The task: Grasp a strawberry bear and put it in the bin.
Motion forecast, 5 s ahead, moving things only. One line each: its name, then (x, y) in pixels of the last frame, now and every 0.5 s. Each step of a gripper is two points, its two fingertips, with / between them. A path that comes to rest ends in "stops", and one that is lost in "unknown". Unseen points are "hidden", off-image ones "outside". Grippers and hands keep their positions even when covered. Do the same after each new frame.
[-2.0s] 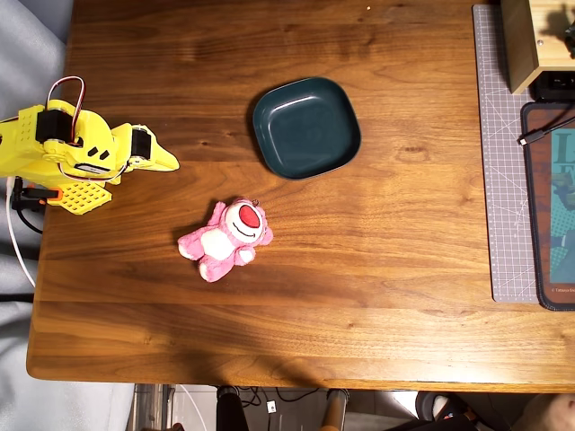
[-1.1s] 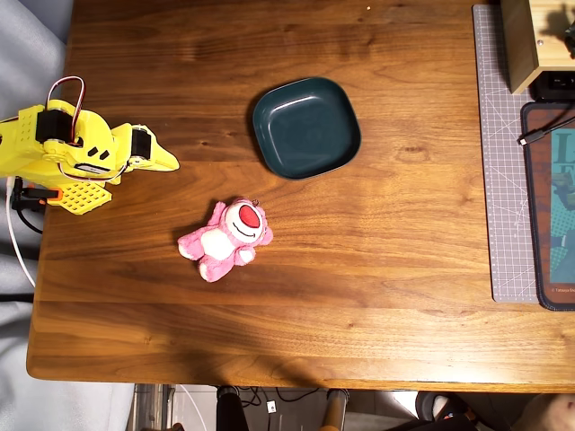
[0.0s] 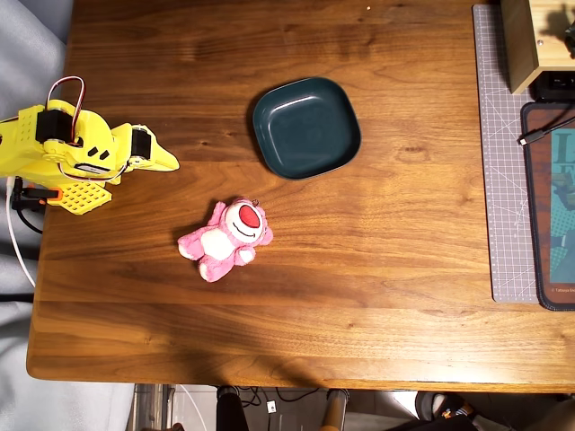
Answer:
yellow robot gripper: (178, 165)/(175, 168) (178, 165)/(175, 168) (178, 165)/(175, 168) (187, 163)/(176, 168) (206, 142)/(191, 155) (212, 177)/(182, 180) (230, 224)/(190, 215) (256, 230)/(207, 216) (247, 234)/(198, 220) (254, 257)/(203, 233) (248, 262)/(205, 237)

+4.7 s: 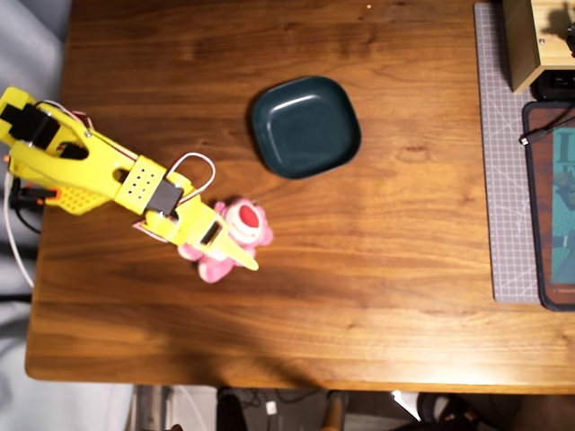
pink plush strawberry bear: (226, 239) (224, 235) (220, 230) (215, 212) (225, 129) (261, 99) (288, 103) (297, 97) (307, 92) (317, 97) (298, 134)
yellow robot gripper: (257, 267)/(205, 238) (241, 259)/(204, 236) (226, 250)/(203, 234) (216, 226)/(203, 220) (234, 141)/(219, 143) (273, 112)/(258, 115) (299, 117)/(284, 118) (308, 109)/(293, 112) (319, 103)/(300, 107) (335, 104)/(302, 109) (316, 100)/(286, 110)

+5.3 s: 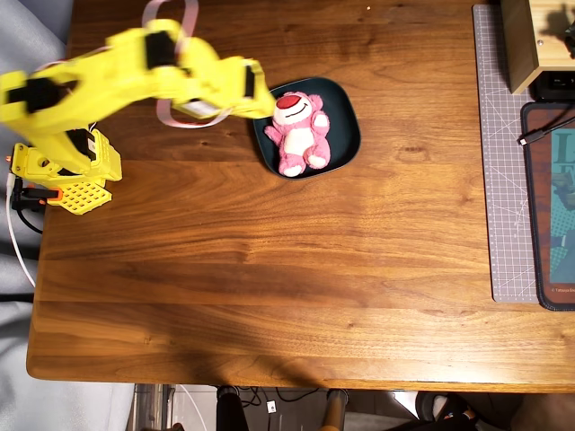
yellow robot gripper: (274, 108)/(265, 113) (188, 114)/(184, 118) (182, 146)/(178, 149) (179, 160)/(176, 163) stops

